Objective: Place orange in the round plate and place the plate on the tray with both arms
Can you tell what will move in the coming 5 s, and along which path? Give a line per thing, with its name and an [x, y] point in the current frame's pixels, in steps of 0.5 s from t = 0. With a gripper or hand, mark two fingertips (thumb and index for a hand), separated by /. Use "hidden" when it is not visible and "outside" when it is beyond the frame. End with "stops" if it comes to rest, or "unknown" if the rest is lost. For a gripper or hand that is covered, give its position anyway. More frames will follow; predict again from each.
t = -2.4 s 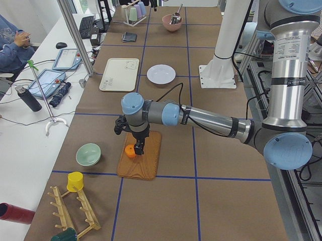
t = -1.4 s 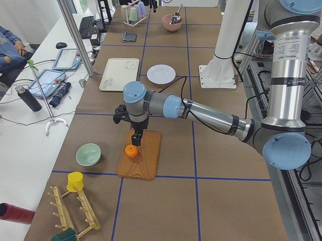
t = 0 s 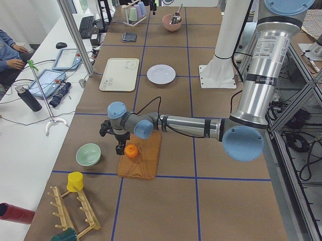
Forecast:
orange: [131, 151] [131, 151] [132, 148] [132, 138] [131, 128] [135, 111] [146, 90] [156, 73] [159, 72] [161, 73] [163, 74]
human hand on the left: [22, 61]/[25, 65] [23, 60]/[26, 63] [23, 60]/[26, 62] [22, 59]/[26, 62] [22, 59]/[25, 62] [21, 58]/[24, 61] [21, 58]/[24, 61] [21, 58]/[24, 61] [24, 56]/[27, 59] [27, 53]/[31, 56] [30, 51]/[34, 53]
human hand on the right: [24, 51]/[29, 52] [16, 46]/[21, 46] [11, 43]/[16, 43] [13, 45]/[17, 45] [15, 46]/[19, 47] [16, 47]/[20, 48] [12, 44]/[16, 46] [7, 42]/[12, 43] [14, 44]/[18, 45] [21, 46]/[25, 48] [28, 48]/[32, 50]
robot's left gripper: [123, 154]/[128, 140] [125, 155]/[130, 141] [128, 155]/[132, 142] [131, 157]/[134, 145] [130, 151]/[133, 141] [135, 117]/[135, 108] [151, 86]/[150, 79] [158, 76]/[157, 69] [163, 77]/[162, 71] [163, 78]/[162, 72] [161, 76]/[160, 67]
robot's right gripper: [154, 15]/[151, 11] [154, 17]/[151, 13] [154, 18]/[152, 14] [154, 19]/[151, 16] [154, 20]/[151, 16] [153, 20]/[151, 16] [152, 21]/[150, 17] [152, 25]/[150, 22] [150, 28]/[148, 25] [150, 34]/[149, 31] [155, 45]/[155, 42]

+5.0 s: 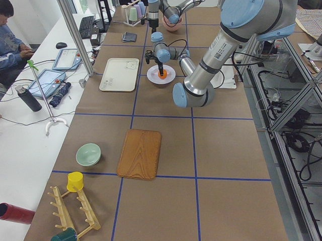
orange: [163, 74] [163, 74] [163, 74] [162, 74] [162, 74] [161, 75] [160, 75] [154, 77] [143, 71] [129, 69] [119, 69]
round white plate: [161, 74] [161, 74] [161, 74] [161, 74] [160, 75] [160, 76] [159, 77] [156, 75] [147, 70] [132, 69] [123, 69]
robot's left gripper: [161, 76]/[160, 68] [154, 74]/[152, 64] [150, 77]/[148, 67] [150, 79]/[148, 68] [150, 79]/[147, 69] [150, 79]/[147, 69] [150, 79]/[147, 69] [149, 79]/[146, 69] [147, 82]/[144, 71] [143, 84]/[140, 73] [144, 85]/[141, 74]
robot's right gripper: [154, 44]/[155, 41] [159, 54]/[160, 52] [159, 61]/[162, 62] [162, 65]/[165, 66] [164, 68]/[166, 68] [165, 69]/[166, 69] [164, 67]/[164, 67] [161, 63]/[161, 64] [154, 59]/[154, 59] [142, 60]/[142, 60] [132, 63]/[133, 63]

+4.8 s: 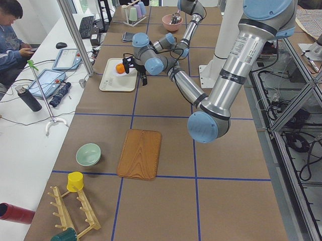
robot's left gripper: [144, 85]/[141, 74] [144, 85]/[141, 73] [144, 84]/[141, 73] [144, 84]/[141, 73] [144, 85]/[141, 74] [142, 92]/[140, 81] [137, 113]/[140, 100] [127, 136]/[134, 123] [128, 141]/[135, 127] [131, 145]/[137, 131] [135, 145]/[140, 131]
robot's right gripper: [135, 62]/[135, 62] [130, 65]/[130, 65] [129, 65]/[130, 67] [135, 60]/[140, 67] [139, 50]/[145, 56] [140, 35]/[145, 39] [138, 16]/[141, 16] [142, 8]/[142, 4] [148, 3]/outside [150, 3]/outside [151, 3]/outside

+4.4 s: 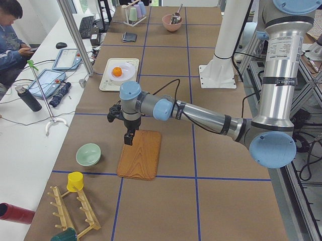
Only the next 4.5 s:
human hand on the left: [29, 49]/[33, 52] [29, 50]/[33, 52] [26, 51]/[30, 52] [18, 48]/[21, 50] [9, 46]/[12, 49] [5, 45]/[7, 48] outside outside outside outside
human hand on the right: [27, 47]/[31, 49] [29, 47]/[33, 49] [28, 47]/[33, 49] [20, 46]/[25, 48] [13, 44]/[17, 47] [11, 45]/[15, 48] [15, 47]/[19, 50] [15, 47]/[19, 51] [12, 47]/[16, 50] [13, 46]/[17, 49]
robot's left gripper: [130, 144]/[137, 131] [134, 146]/[140, 131] [136, 143]/[141, 129] [139, 143]/[143, 128] [140, 144]/[144, 129] [139, 143]/[143, 129] [138, 141]/[142, 127] [138, 141]/[142, 127] [138, 141]/[142, 126] [138, 137]/[142, 123]
robot's right gripper: [150, 3]/outside [151, 3]/outside [152, 5]/[149, 1] [152, 5]/[149, 1] [153, 7]/[150, 3] [157, 9]/[154, 4] [164, 7]/[161, 3] [166, 6]/[164, 1] stops

